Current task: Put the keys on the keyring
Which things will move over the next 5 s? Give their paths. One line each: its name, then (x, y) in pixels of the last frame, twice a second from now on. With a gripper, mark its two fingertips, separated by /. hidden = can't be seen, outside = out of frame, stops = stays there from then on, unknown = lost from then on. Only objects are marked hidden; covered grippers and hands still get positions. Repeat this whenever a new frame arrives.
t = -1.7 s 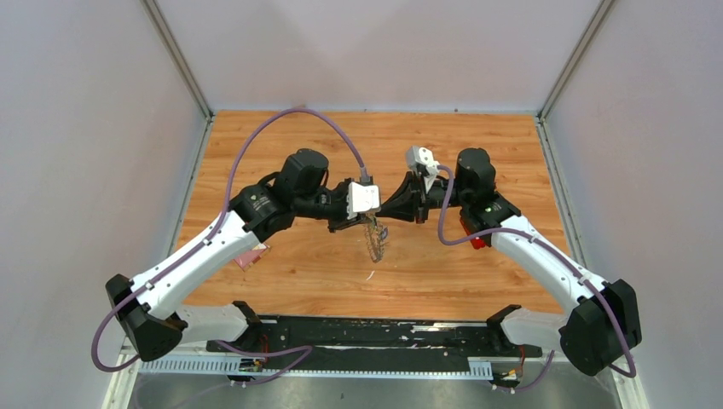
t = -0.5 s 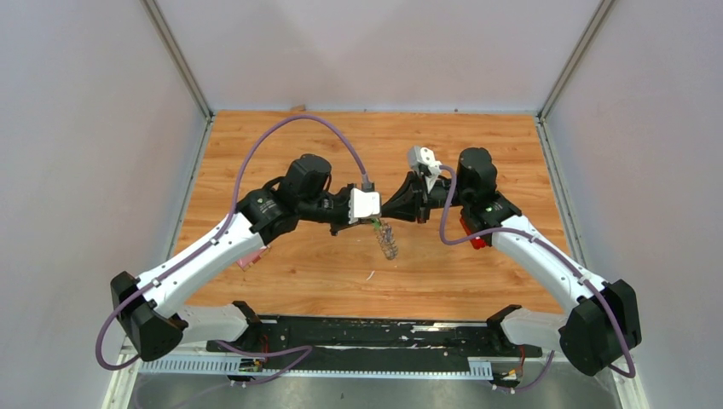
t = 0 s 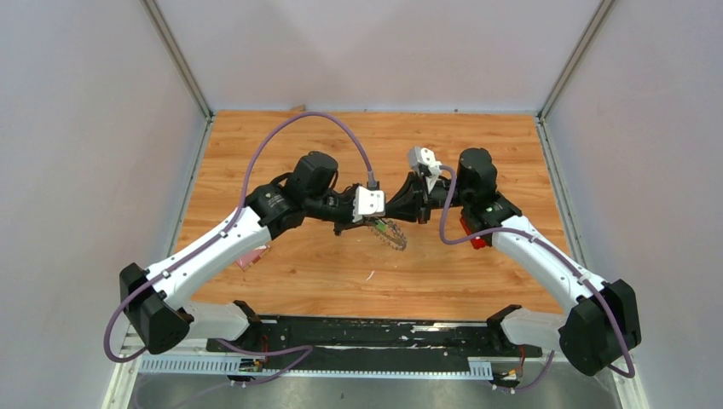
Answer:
large metal keyring with blue-tagged key: (386, 232) (383, 234) (379, 236) (377, 235) (374, 234) (372, 233) (367, 238) (367, 242) (375, 244) (373, 245) (372, 239)
green-tagged key: (381, 227) hidden hidden hidden hidden (361, 218) hidden hidden hidden hidden hidden
robot's left gripper: (377, 224)/(377, 224) (369, 211)/(369, 220) (372, 209)/(372, 217) (376, 216)/(376, 218) (373, 217)/(373, 217) (369, 213)/(369, 213) (357, 216)/(357, 216) (362, 229)/(362, 229) (370, 227)/(370, 227) (371, 227)/(371, 227) (363, 217)/(364, 227)

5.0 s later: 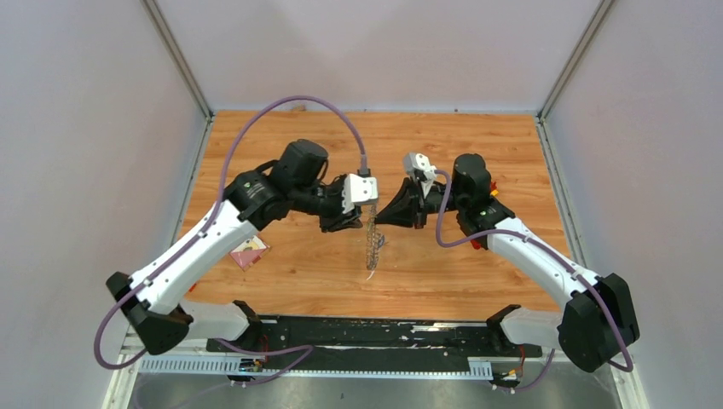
large metal keyring with blue-tagged key: (372, 237) (374, 234) (376, 232) (373, 229) (369, 226) (363, 229) (356, 241) (363, 245) stops
green-tagged key: hidden hidden hidden hidden hidden (353, 219) (342, 228) (344, 232) (352, 236) stops
robot's left gripper: (362, 215)/(363, 226) (371, 213)/(371, 225) (374, 213)/(375, 220) (376, 217)/(376, 218) (373, 218)/(373, 218) (363, 216)/(363, 216) (350, 223)/(350, 223) (357, 226)/(357, 226) stops

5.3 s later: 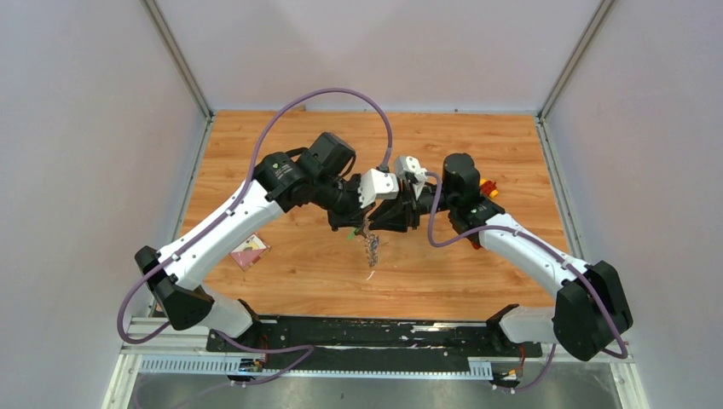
large metal keyring with blue-tagged key: (369, 242) (371, 244) (371, 247) (366, 238) (378, 228) stops
robot's left gripper: (364, 226)/(364, 226) (365, 228)/(365, 228) (365, 228)/(365, 228) (364, 215)/(365, 221) (357, 197)/(361, 221) (364, 202)/(365, 228) (371, 203)/(371, 220) (373, 209)/(373, 222) (373, 218)/(373, 219) stops
robot's right gripper: (368, 226)/(367, 220) (368, 225)/(367, 221) (367, 223)/(367, 222) (370, 217)/(370, 216) (375, 209)/(375, 209) (377, 204)/(377, 204) (380, 208)/(380, 207) (380, 213)/(380, 212) stops

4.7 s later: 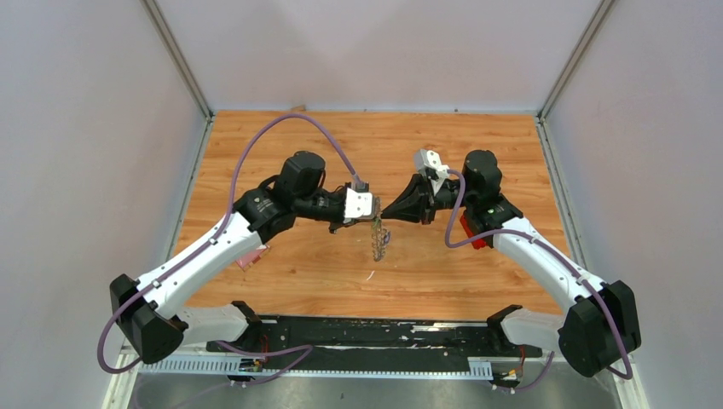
robot's left gripper: (376, 220)/(376, 220) (370, 210)/(369, 227) (371, 212)/(371, 235) (376, 214)/(378, 235) (379, 219)/(380, 228) (379, 224)/(379, 225) (381, 225)/(381, 225) (381, 221)/(382, 235) (373, 201)/(374, 223) (380, 208)/(380, 219) (381, 216)/(381, 216)

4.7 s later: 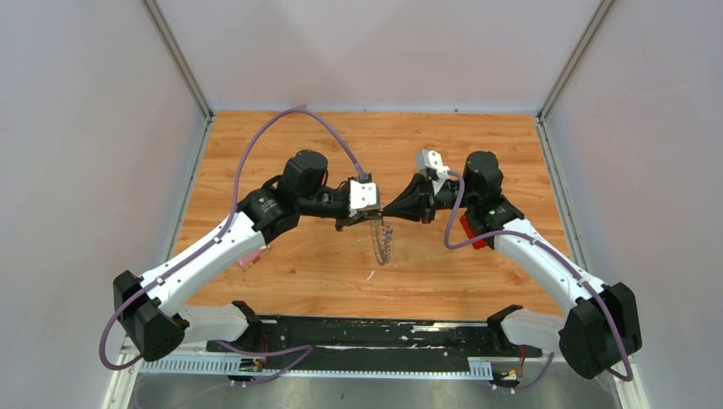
large metal keyring with blue-tagged key: (380, 234) (368, 233) (356, 233) (344, 234) (335, 238) (327, 231) (341, 233) (361, 238) stops
robot's left gripper: (381, 214)/(381, 217) (379, 215)/(379, 215) (360, 209)/(360, 209) (341, 211)/(341, 211) (331, 214)/(331, 214) (323, 211)/(323, 211) (325, 204)/(325, 204) (353, 212)/(353, 212) (363, 217)/(363, 217) stops
robot's right gripper: (381, 212)/(381, 211) (383, 214)/(383, 209) (384, 217)/(385, 198) (389, 204)/(394, 184) (392, 203)/(402, 176) (397, 200)/(409, 172) (403, 206)/(412, 176) (374, 220)/(373, 202) (369, 219)/(368, 209) (367, 217)/(367, 213) (367, 216)/(367, 216)

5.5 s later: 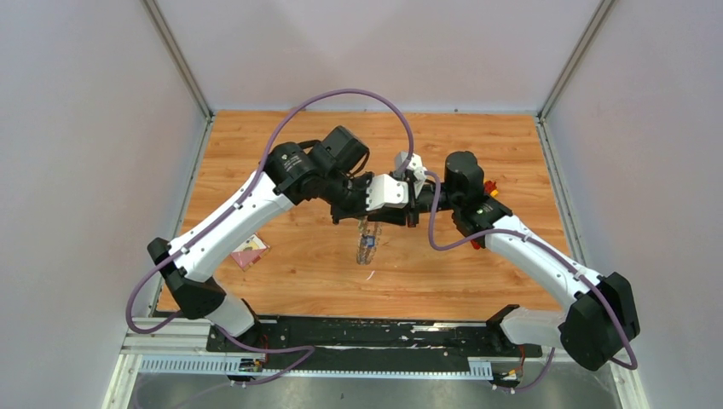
robot's left gripper: (365, 218)/(365, 218) (370, 208)/(370, 218) (352, 197)/(354, 215) (371, 201)/(372, 217) (378, 209)/(378, 217) (380, 216)/(380, 216) (373, 208)/(373, 208) (362, 210)/(362, 210) (363, 218)/(363, 218) (370, 218)/(370, 218) (371, 219)/(371, 219)
robot's right gripper: (367, 217)/(367, 216) (370, 212)/(370, 212) (376, 209)/(376, 208) (380, 212)/(380, 212) (380, 212)/(380, 212) (380, 212)/(380, 212) (381, 210)/(381, 200) (380, 208)/(381, 197) (377, 212)/(377, 202) (376, 214)/(375, 205) (374, 215)/(373, 210)

